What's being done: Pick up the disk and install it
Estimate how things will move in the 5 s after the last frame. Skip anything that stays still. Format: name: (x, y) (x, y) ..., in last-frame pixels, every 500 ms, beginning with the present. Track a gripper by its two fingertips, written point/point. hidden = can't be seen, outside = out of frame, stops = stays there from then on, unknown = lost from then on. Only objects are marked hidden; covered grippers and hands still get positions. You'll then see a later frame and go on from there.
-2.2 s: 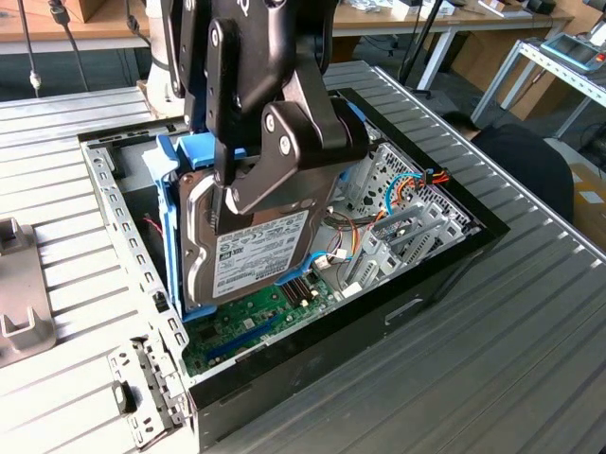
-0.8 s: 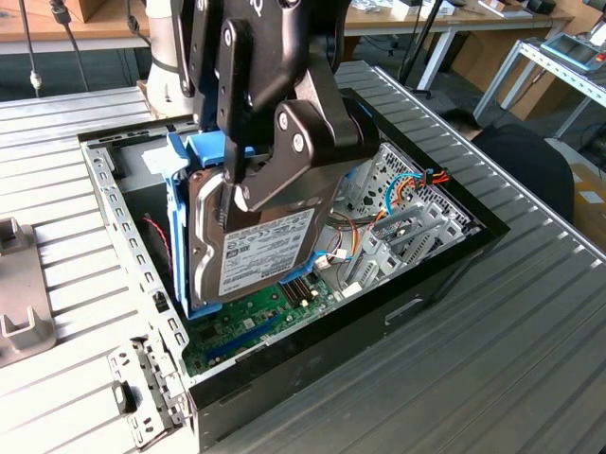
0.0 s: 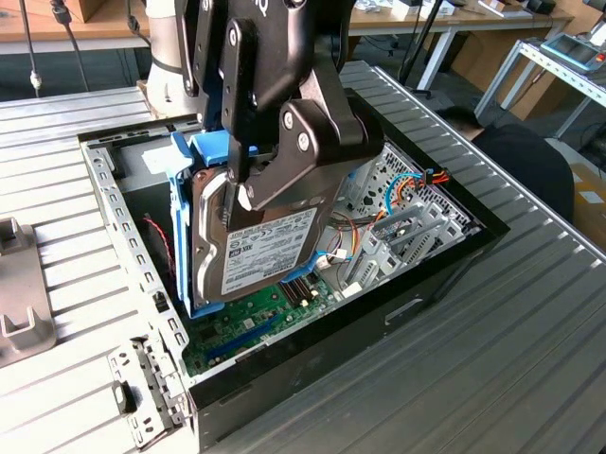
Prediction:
hard disk in blue caddy: (259, 213) (261, 213) (263, 212) (265, 211) (267, 211) (269, 210) (272, 209) (275, 208) (277, 208) stops
gripper: (240, 188)/(260, 221) (242, 188)/(262, 221) (244, 187)/(264, 220) (246, 187)/(266, 219) (248, 186)/(268, 219) (250, 186)/(270, 218) (253, 185)/(273, 217) (256, 184)/(276, 216) (258, 184)/(278, 215) stops

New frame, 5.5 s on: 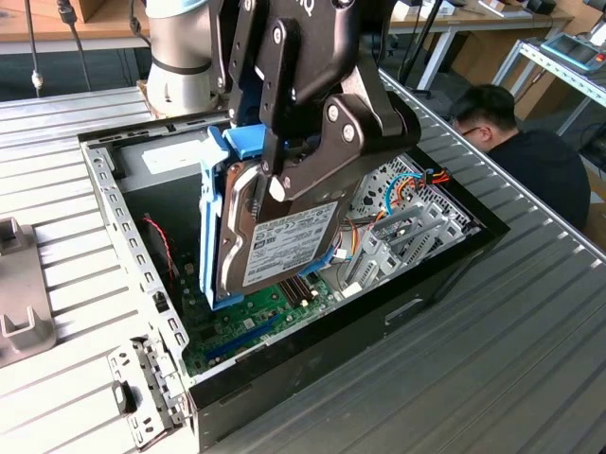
hard disk in blue caddy: (284, 206) (289, 205) (294, 203) (299, 202) (304, 200) (308, 199) (311, 198) (315, 198) (318, 197) (323, 195) (328, 193)
gripper: (265, 182)/(285, 213) (269, 181)/(289, 212) (275, 179)/(296, 209) (282, 177)/(302, 207) (285, 176)/(306, 206) (290, 175)/(311, 204) (295, 173)/(316, 203) (298, 172)/(319, 201) (301, 171)/(322, 200) (305, 170)/(326, 199) (311, 169)/(332, 197)

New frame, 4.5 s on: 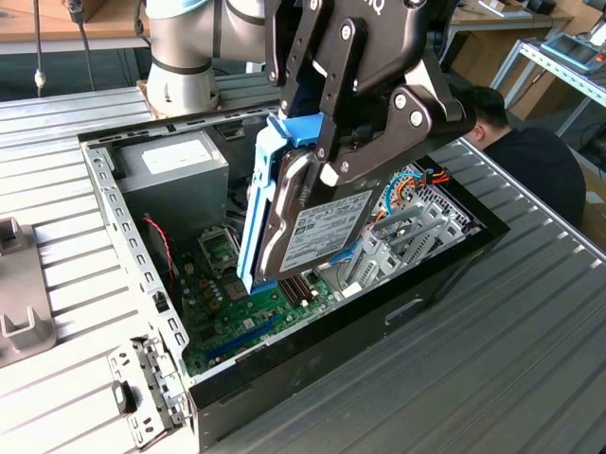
hard disk in blue caddy: (323, 195) (328, 193) (334, 192) (339, 191) (343, 190) (346, 189) (350, 188) (353, 187) (357, 186) (361, 185) (365, 184)
gripper: (305, 170)/(326, 199) (311, 169)/(332, 197) (317, 167)/(338, 195) (322, 165)/(344, 193) (327, 164)/(349, 191) (331, 162)/(353, 190) (335, 161)/(356, 188) (338, 161)/(359, 187) (342, 159)/(364, 186) (345, 158)/(367, 185) (350, 157)/(372, 183)

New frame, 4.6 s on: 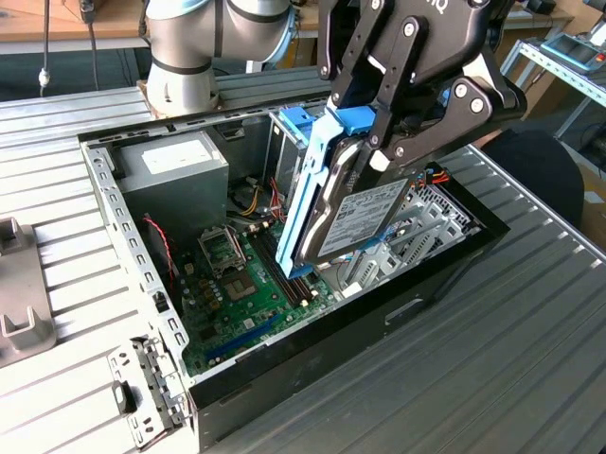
hard disk in blue caddy: (362, 184) (365, 184) (369, 182) (374, 181) (377, 180) (380, 179) (383, 179) (385, 178) (388, 177) (390, 176) (392, 176)
gripper: (346, 158)/(368, 184) (351, 157)/(372, 183) (355, 156)/(377, 181) (360, 154)/(382, 180) (364, 153)/(386, 178) (367, 152)/(389, 177) (370, 151)/(392, 176) (372, 151)/(394, 175) (375, 150)/(396, 174) (377, 149)/(399, 173) (380, 148)/(402, 173)

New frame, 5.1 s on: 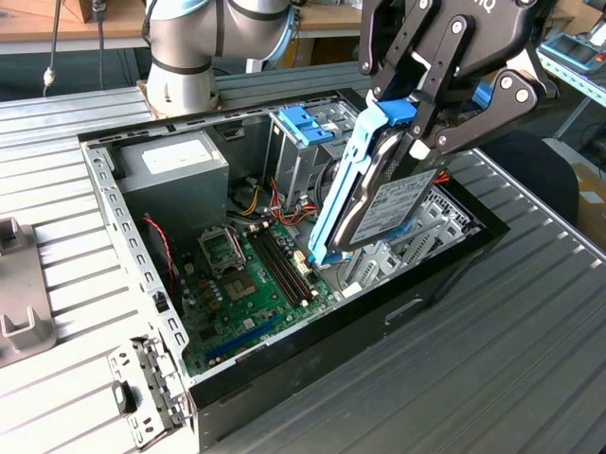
hard disk in blue caddy: (393, 176) (395, 175) (399, 174) (401, 173) (403, 172) (406, 172) (408, 171) (410, 170) (415, 169) (419, 168) (423, 167)
gripper: (380, 148)/(402, 172) (383, 147)/(405, 171) (387, 146)/(408, 170) (389, 146)/(411, 169) (392, 145)/(414, 168) (395, 144)/(417, 167) (397, 143)/(419, 166) (399, 143)/(421, 166) (402, 142)/(424, 165) (408, 140)/(430, 163) (416, 138)/(438, 160)

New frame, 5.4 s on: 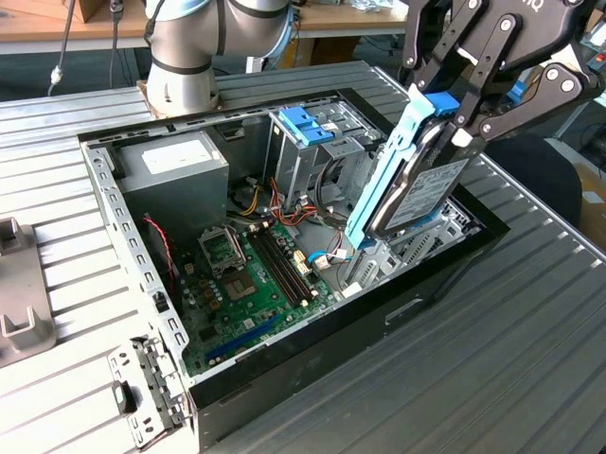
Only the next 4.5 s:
hard disk in blue caddy: (427, 166) (429, 165) (431, 165) (432, 164) (434, 164) (439, 162) (445, 161) (450, 159) (456, 158) (459, 157)
gripper: (418, 137)/(440, 159) (419, 137)/(441, 159) (421, 136)/(443, 158) (423, 136)/(445, 158) (426, 135)/(448, 157) (431, 133)/(453, 155) (437, 132)/(459, 153) (444, 130)/(465, 151) (451, 128)/(473, 148) (455, 126)/(476, 146)

